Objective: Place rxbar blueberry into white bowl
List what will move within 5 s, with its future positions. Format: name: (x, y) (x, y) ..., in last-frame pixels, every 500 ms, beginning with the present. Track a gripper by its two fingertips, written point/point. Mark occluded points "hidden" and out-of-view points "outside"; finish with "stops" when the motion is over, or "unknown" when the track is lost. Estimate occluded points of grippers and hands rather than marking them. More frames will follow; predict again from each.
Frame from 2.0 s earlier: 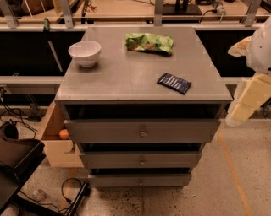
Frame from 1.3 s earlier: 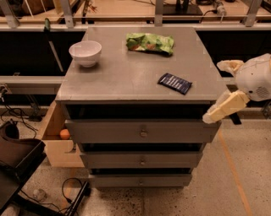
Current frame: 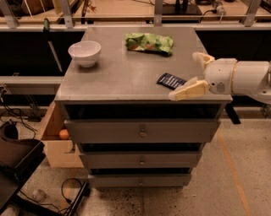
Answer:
robot gripper: (171, 97)/(194, 56) (169, 92)/(192, 55) (167, 87)/(191, 55) (169, 94)/(193, 65) (168, 94)/(188, 70) (166, 91)/(180, 74) (167, 88)/(176, 76) stops

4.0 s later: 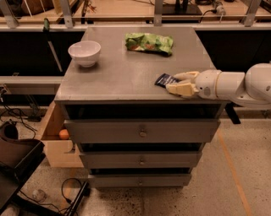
dark blue rxbar blueberry bar: (171, 84) (171, 84) (171, 84) (171, 80) (169, 66) (168, 52) (158, 39) (144, 25) (131, 14) (119, 14) (110, 22)
robot gripper: (167, 87)/(174, 76) (167, 87)/(174, 76) (167, 87)/(174, 76) (167, 83)/(174, 72) (165, 69)/(173, 58) (164, 55)/(171, 43) (154, 42)/(161, 30) (141, 28)/(147, 16) (128, 18)/(135, 6) (114, 18)/(120, 7) (105, 26)/(111, 15)

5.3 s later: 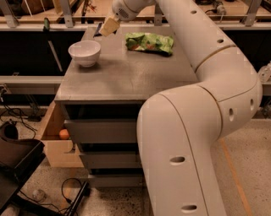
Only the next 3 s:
dark blue rxbar blueberry bar: (106, 29) (101, 33) (97, 37) (93, 41) (91, 43) (91, 45) (94, 47)
robot gripper: (101, 33)/(106, 22) (97, 38)/(102, 27) (92, 41)/(97, 30) (88, 45)/(94, 34) (87, 47)/(92, 37) (86, 49)/(91, 37) (86, 52)/(91, 37)

